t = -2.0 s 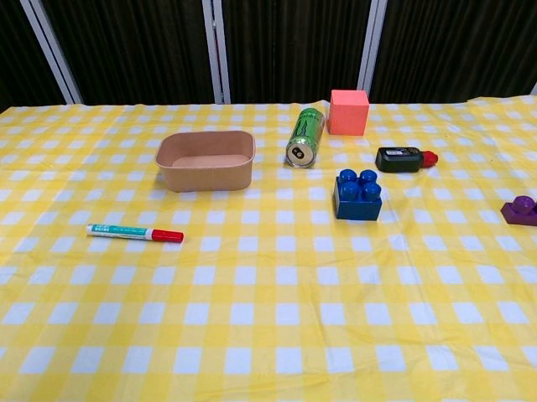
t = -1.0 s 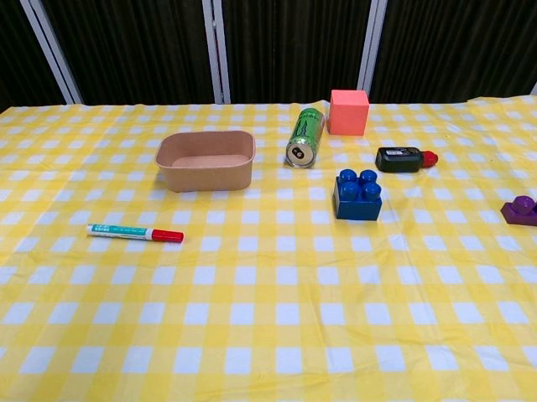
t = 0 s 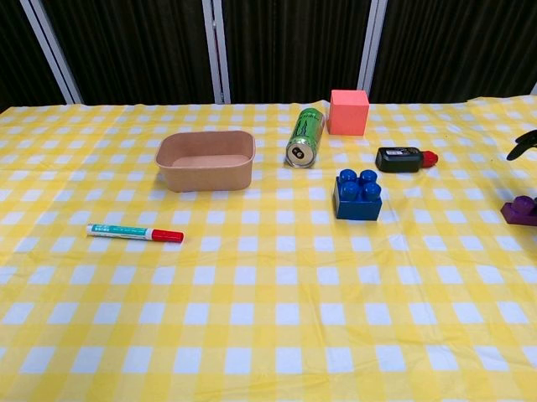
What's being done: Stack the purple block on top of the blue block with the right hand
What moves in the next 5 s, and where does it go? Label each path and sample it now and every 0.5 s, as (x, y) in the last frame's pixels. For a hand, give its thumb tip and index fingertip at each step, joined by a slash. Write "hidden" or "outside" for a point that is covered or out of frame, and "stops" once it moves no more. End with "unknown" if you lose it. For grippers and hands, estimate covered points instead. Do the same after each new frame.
purple toy block: (529, 211) (529, 211) (529, 211) (529, 211) (529, 211) (533, 216) (534, 217) (534, 217) (528, 210) (503, 192) (444, 172)
right robot hand: (535, 194)/(508, 159) (533, 212)/(504, 180) (530, 221)/(506, 190) (535, 224)/(515, 195) (535, 226)/(517, 200) (535, 225)/(518, 207) (534, 224)/(519, 209) (535, 225)/(522, 209) (531, 219)/(518, 201) (505, 200)/(493, 181) (445, 182)/(433, 161)

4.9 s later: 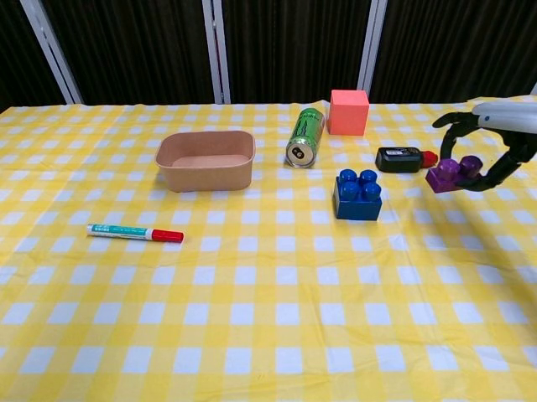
purple toy block: (454, 174) (403, 164) (365, 169) (352, 173) (362, 177) (365, 180) (367, 184) (366, 186) (366, 187) (368, 188) (363, 188)
right robot hand: (456, 183)/(443, 163) (404, 174)/(394, 152) (365, 178)/(359, 157) (353, 183)/(347, 162) (362, 186)/(357, 165) (365, 189)/(360, 168) (367, 192)/(362, 171) (366, 195)/(362, 173) (366, 196)/(362, 175) (368, 198)/(363, 176) (370, 191)/(358, 172)

